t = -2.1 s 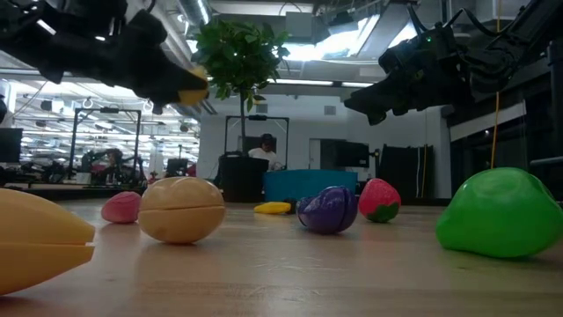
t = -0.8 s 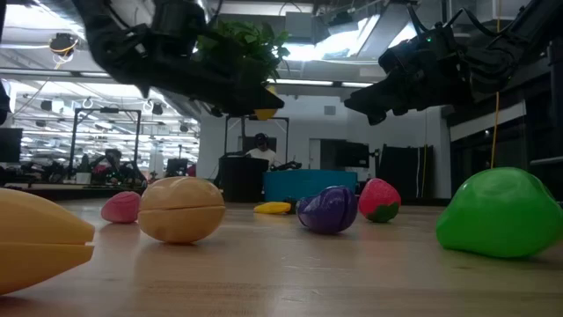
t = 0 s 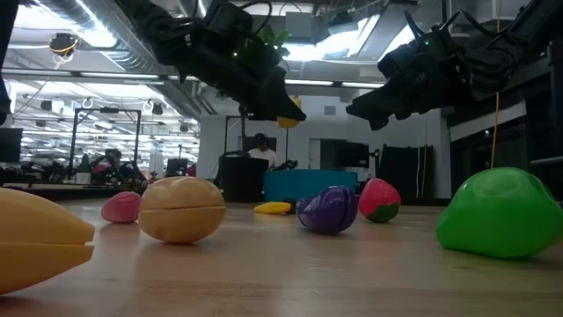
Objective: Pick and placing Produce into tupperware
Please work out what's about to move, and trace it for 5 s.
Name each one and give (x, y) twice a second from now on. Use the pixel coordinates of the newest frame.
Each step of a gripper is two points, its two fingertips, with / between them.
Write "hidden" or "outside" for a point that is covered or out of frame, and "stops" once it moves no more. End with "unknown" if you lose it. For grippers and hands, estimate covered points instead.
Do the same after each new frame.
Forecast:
yellow toy lemon: (289, 112) (291, 112) (302, 132) (305, 149) (305, 151) hidden hidden hidden hidden hidden hidden
robot's left gripper: (296, 120)/(304, 118) (297, 119)/(304, 117) (307, 139)/(315, 138) (309, 156)/(318, 156) (307, 158)/(316, 158) (314, 163)/(323, 164) (318, 174)/(326, 175) (312, 177)/(323, 179) (316, 176)/(325, 179) (322, 152)/(329, 154) (318, 148)/(322, 148)

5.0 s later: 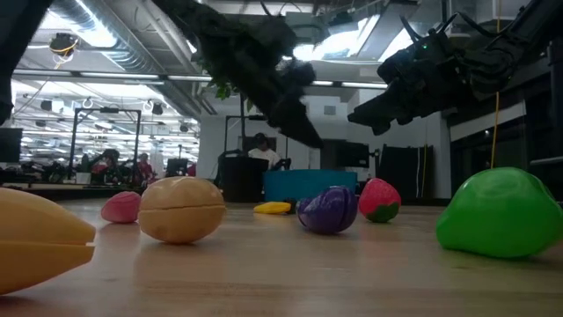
robot's left gripper: (315, 145)/(319, 145) (270, 108)/(273, 103) (217, 107)/(214, 100) (197, 88)/(183, 76) (196, 91)/(182, 78) (196, 93)/(183, 79) (194, 97)/(180, 83) (192, 99)/(177, 85) (190, 102)/(176, 89) (189, 105)/(174, 92) (188, 109)/(173, 95)
robot's right gripper: (354, 112)/(348, 119) (353, 110)/(347, 116) (354, 107)/(347, 114) (354, 104)/(347, 112) (347, 116)/(342, 126) (349, 104)/(336, 119) (374, 81)/(357, 106) (380, 94)/(365, 112) (384, 131)/(372, 144) (396, 159)/(384, 169) (392, 188)/(380, 193)

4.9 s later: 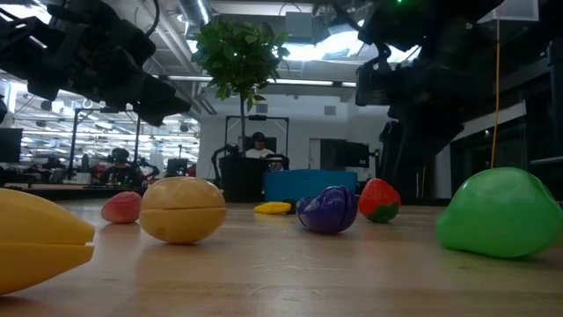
red toy strawberry: (379, 200) (379, 200) (378, 201) (379, 201) (379, 201) (377, 199) (367, 176) (364, 136) (375, 98) (386, 96) (393, 86)
robot's right gripper: (397, 186)/(385, 191) (387, 204)/(375, 207) (384, 210)/(372, 212) (381, 211)/(369, 213) (381, 215)/(371, 216) (378, 214)/(371, 214) (370, 204)/(365, 206) (357, 137)/(353, 142) (372, 106)/(370, 112) (379, 97)/(375, 105) (385, 84)/(377, 94)

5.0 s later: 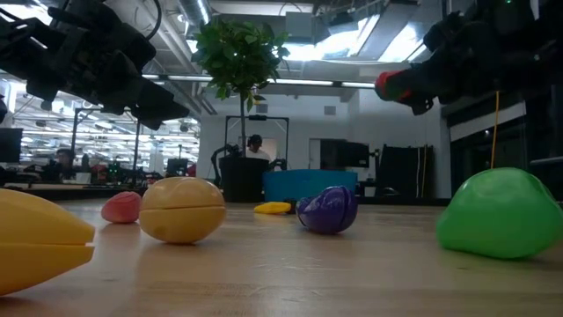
red toy strawberry: (393, 86) (390, 91) (385, 98) (365, 108) (339, 108) (327, 113) (325, 123) (315, 132) (309, 150) hidden hidden
robot's left gripper: (187, 113)/(172, 100) (190, 116)/(178, 105) (190, 116)/(178, 105) (191, 118)/(180, 107) (187, 126)/(176, 116) (187, 126)/(176, 117) (187, 126)/(176, 117) (184, 132)/(173, 124) stops
robot's right gripper: (385, 84)/(377, 94) (379, 90)/(374, 99) (373, 97)/(376, 105) (352, 111)/(357, 115) (326, 107)/(332, 111) (316, 111)/(321, 115) (319, 128)/(322, 134) (307, 135)/(310, 139) (303, 157)/(306, 160) (292, 156)/(296, 159) (296, 173)/(300, 175)

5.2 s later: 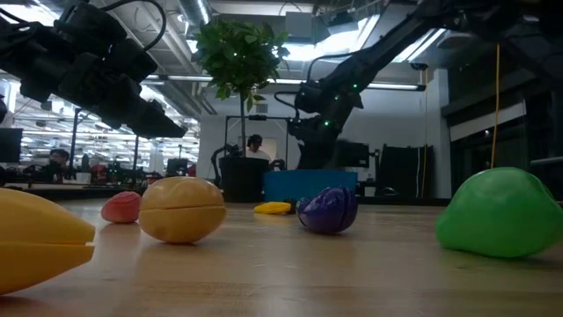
robot's left gripper: (183, 134)/(171, 126) (183, 134)/(171, 126) (183, 134)/(171, 126) (183, 134)/(171, 126) (183, 134)/(171, 127) (183, 134)/(171, 126) (188, 123)/(177, 114) (190, 119)/(179, 110) (193, 95)/(179, 83) (184, 84)/(163, 69) (185, 79)/(165, 62)
robot's right gripper: (297, 179)/(301, 180) (297, 183)/(301, 185) (297, 183)/(301, 185) (296, 183)/(300, 185) (293, 171)/(298, 174) (297, 157)/(303, 162) (295, 149)/(301, 155) (300, 144)/(306, 151) (319, 108)/(319, 117) (340, 64)/(331, 77) (357, 54)/(339, 71)

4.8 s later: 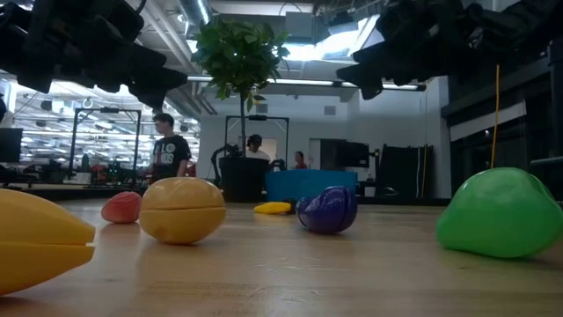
long green toy vegetable: hidden hidden hidden hidden hidden hidden hidden hidden (196, 193) (237, 150) (245, 70)
robot's left gripper: (185, 78)/(164, 62) (188, 83)/(170, 68) (193, 115)/(183, 110) (195, 163)/(174, 169) (196, 186)/(169, 193) (191, 208)/(163, 214) (188, 211)/(166, 216) (184, 212)/(172, 215) (195, 200)/(185, 203) (235, 161)/(228, 162) (242, 94)/(239, 92)
robot's right gripper: (354, 57)/(338, 73) (360, 61)/(341, 79) (357, 66)/(340, 83) (357, 76)/(342, 93) stops

